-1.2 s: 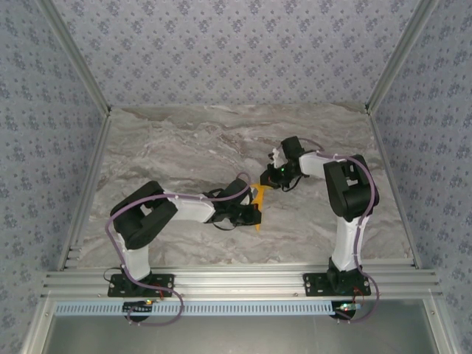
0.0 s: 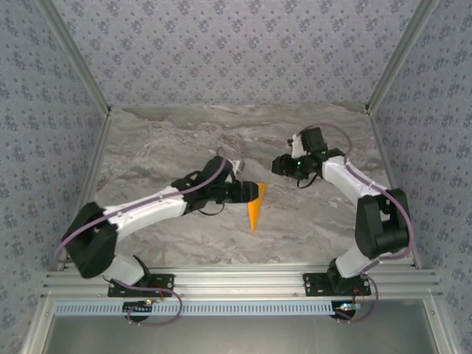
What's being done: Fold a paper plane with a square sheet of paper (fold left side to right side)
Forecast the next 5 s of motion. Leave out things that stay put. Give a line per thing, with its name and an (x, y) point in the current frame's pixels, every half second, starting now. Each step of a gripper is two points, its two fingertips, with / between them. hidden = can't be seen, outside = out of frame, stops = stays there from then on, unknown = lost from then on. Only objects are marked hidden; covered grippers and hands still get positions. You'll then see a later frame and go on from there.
orange paper plane: (254, 202) (254, 202) (237, 191) (254, 203) (253, 203) (253, 203) (254, 204) (256, 202) (258, 199) (260, 198) (263, 198)
robot's left gripper: (245, 193)/(257, 192) (209, 189)/(225, 186) (198, 190)/(216, 187) (192, 188)/(211, 184) (192, 189)/(211, 185) (190, 192)/(209, 188) (184, 193)/(204, 188) stops
robot's right gripper: (272, 170)/(281, 173) (254, 203)/(265, 204) (245, 196)/(245, 196) (259, 205)/(262, 206) (267, 202)/(278, 202) (237, 208)/(251, 205) (242, 213)/(258, 208) (250, 215)/(263, 209) (257, 211)/(260, 210) (265, 205)/(266, 205) (262, 207)/(267, 206)

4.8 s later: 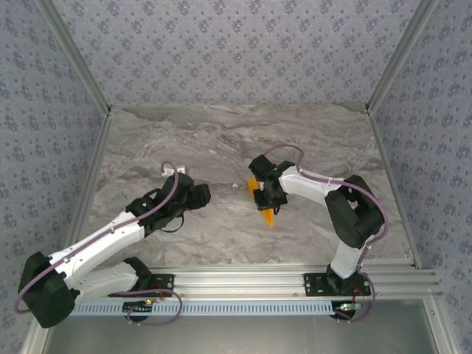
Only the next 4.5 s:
orange paper plane: (263, 198) (263, 198) (259, 161) stops
robot's left gripper: (184, 195)/(204, 190) (184, 195)/(205, 191) (188, 190)/(212, 189) (188, 187)/(213, 189) (187, 187)/(212, 189) (176, 180)/(201, 177) (145, 168)/(170, 159) (123, 175)/(150, 168) (132, 176)/(158, 173) (131, 172)/(155, 168)
robot's right gripper: (262, 207)/(267, 207) (263, 206)/(265, 206) (258, 168)/(259, 168) (257, 169)/(259, 169) (254, 169)/(262, 169) (256, 166)/(265, 166) (278, 154)/(301, 152) (327, 177)/(353, 185) (321, 169)/(346, 173) (314, 168)/(339, 169)

